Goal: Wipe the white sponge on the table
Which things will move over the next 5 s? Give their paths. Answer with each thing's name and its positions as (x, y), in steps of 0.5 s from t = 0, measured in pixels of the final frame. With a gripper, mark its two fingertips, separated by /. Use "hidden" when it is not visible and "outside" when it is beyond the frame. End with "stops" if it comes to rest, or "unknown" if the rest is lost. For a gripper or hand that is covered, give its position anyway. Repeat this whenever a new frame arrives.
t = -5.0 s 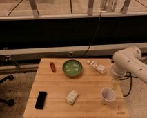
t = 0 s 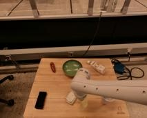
robot's right gripper: (84, 106)/(73, 91) (84, 107)/(72, 93) (84, 108)/(72, 94) (83, 109)/(71, 96) (82, 110)/(70, 97) (81, 112)/(68, 99) (79, 114)/(66, 101) (77, 115)/(65, 104) (72, 112)/(68, 108) (72, 109)/(71, 109) (72, 109)/(71, 108)

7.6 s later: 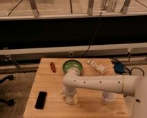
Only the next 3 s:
white sponge: (71, 97) (71, 97) (71, 97) (73, 97) (76, 96) (80, 95) (85, 94)
robot's right gripper: (74, 103)/(60, 95) (76, 99)/(62, 92) (75, 98)/(66, 94) (72, 97)/(70, 96) (76, 95)/(75, 95) (80, 94)/(79, 93) (85, 92)/(84, 92)

